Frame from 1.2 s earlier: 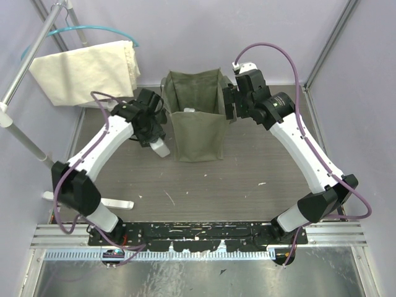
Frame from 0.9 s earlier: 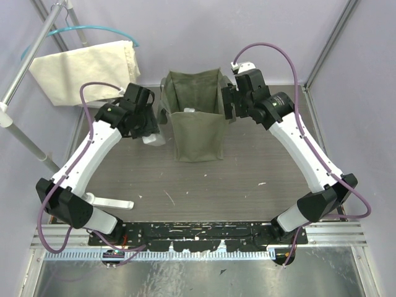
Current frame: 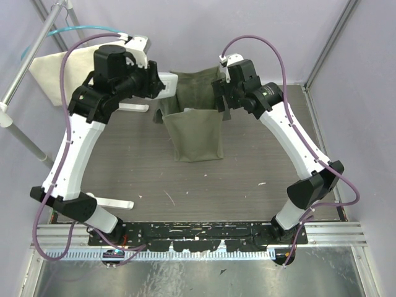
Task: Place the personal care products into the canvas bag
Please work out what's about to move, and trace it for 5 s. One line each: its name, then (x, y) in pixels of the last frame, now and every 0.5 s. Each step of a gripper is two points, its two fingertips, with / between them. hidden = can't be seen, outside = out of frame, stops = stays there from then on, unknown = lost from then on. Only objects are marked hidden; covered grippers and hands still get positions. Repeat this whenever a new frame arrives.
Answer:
white bottle with dark cap: (164, 85) (189, 89) (195, 90) (196, 95) (198, 100) hidden hidden (205, 108) stops
robot's left gripper: (150, 81)/(163, 84) (181, 81)/(191, 85) (190, 82)/(199, 86) (190, 87)/(199, 91) (191, 94)/(200, 97) (195, 104)/(204, 108) (196, 107)/(205, 110) (197, 90)/(214, 96) (180, 68)/(201, 75) (121, 75)/(146, 73) (112, 92)/(135, 86)
robot's right gripper: (221, 104)/(242, 97) (225, 103)/(247, 96) (232, 103)/(255, 96) (232, 101)/(254, 94) (231, 102)/(252, 94) (229, 103)/(250, 96) (227, 104)/(248, 96) (226, 105)/(247, 96) (226, 100)/(249, 92) (251, 78)/(276, 74) (256, 88)/(279, 86)

